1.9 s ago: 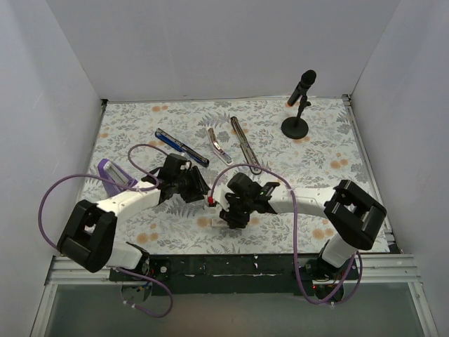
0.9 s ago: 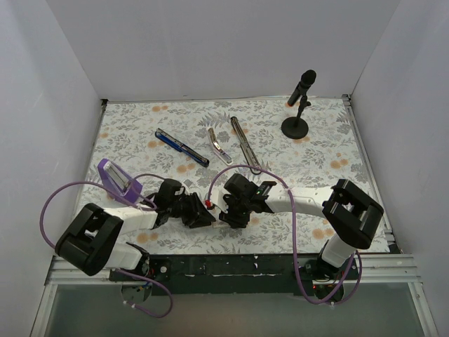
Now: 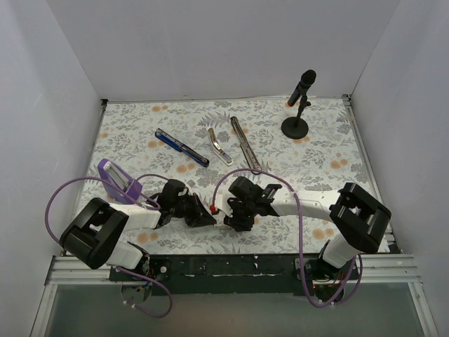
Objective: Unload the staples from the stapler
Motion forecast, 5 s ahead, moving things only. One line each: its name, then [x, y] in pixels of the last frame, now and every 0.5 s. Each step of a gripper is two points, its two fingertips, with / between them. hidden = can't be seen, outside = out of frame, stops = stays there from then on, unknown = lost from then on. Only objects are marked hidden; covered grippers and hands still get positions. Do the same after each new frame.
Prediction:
small white staple box: [222, 225] [222, 225] [222, 225] [221, 224] [221, 223] [220, 223] [218, 223] [216, 222] stops
left gripper: [214, 224]/[217, 222] [214, 224]/[217, 222] [214, 224]/[217, 221] [214, 224]/[217, 221] [214, 224]/[217, 221] [213, 224]/[217, 221] [210, 225]/[217, 219] [207, 225]/[216, 216] [205, 225]/[213, 212] [203, 217]/[209, 211] [203, 220]/[209, 216]
right gripper: [233, 230]/[227, 222] [233, 230]/[227, 222] [231, 228]/[225, 220] [230, 226]/[224, 219] [231, 225]/[224, 217] [230, 226]/[224, 218] [230, 227]/[223, 218] [229, 227]/[222, 219] [228, 227]/[221, 218] stops

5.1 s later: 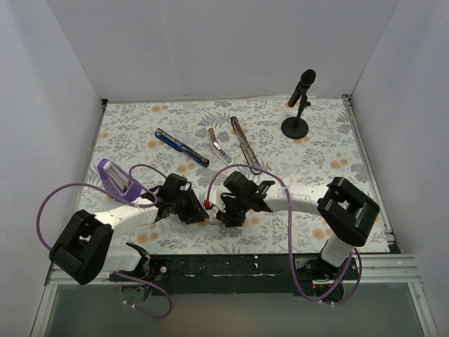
left gripper: [203, 220]/[209, 216] [202, 219]/[210, 211] [206, 206]/[212, 200] [206, 223]/[208, 212] [208, 227]/[211, 218] [213, 227]/[215, 216] [215, 226]/[216, 215] [216, 225]/[217, 214] [216, 223]/[217, 214] [217, 223]/[217, 212] [211, 207]/[210, 193]
right gripper: [225, 226]/[218, 218] [223, 225]/[216, 216] [230, 222]/[224, 213] [240, 214]/[235, 202] [243, 216]/[237, 203] [243, 216]/[237, 203] [243, 216]/[237, 203] [243, 216]/[237, 203] [243, 216]/[237, 203] [243, 216]/[237, 203] [240, 218]/[235, 206]

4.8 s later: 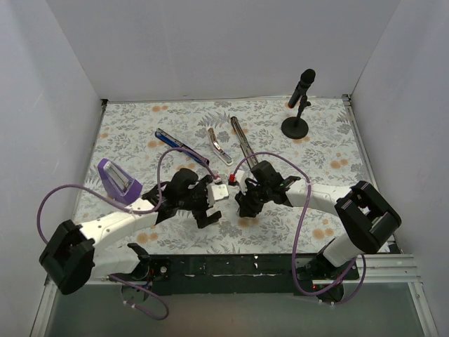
left gripper: [220, 215]/[215, 200] [196, 196]/[204, 184] [186, 200]/[200, 190] [193, 218]/[203, 209] [198, 222]/[206, 215] [201, 223]/[208, 217] [201, 223]/[209, 217] [203, 224]/[210, 218] stops
right gripper: [242, 216]/[237, 203] [237, 221]/[231, 210] [230, 224]/[223, 215] [223, 224]/[216, 215] [220, 224]/[213, 216] [220, 225]/[213, 217] [219, 225]/[212, 217] [219, 225]/[212, 217] [225, 224]/[217, 215] [230, 223]/[221, 213] [234, 221]/[224, 210]

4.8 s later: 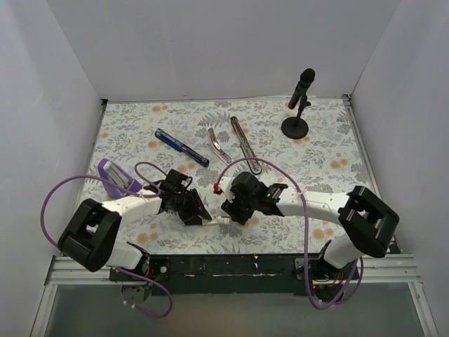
left gripper: [203, 224]/[212, 219] [204, 224]/[213, 219] [205, 223]/[213, 219] [206, 223]/[214, 218] [204, 222]/[215, 214] [197, 218]/[214, 205] [176, 200]/[190, 187] [155, 182]/[165, 171] [156, 185]/[166, 176] stops
right gripper: [234, 222]/[224, 211] [234, 219]/[224, 208] [233, 216]/[223, 204] [231, 214]/[222, 201] [230, 213]/[220, 198] [231, 210]/[220, 188] [215, 215]/[215, 200] [197, 221]/[209, 216] [194, 221]/[206, 217] [193, 223]/[204, 220] [192, 224]/[201, 221]

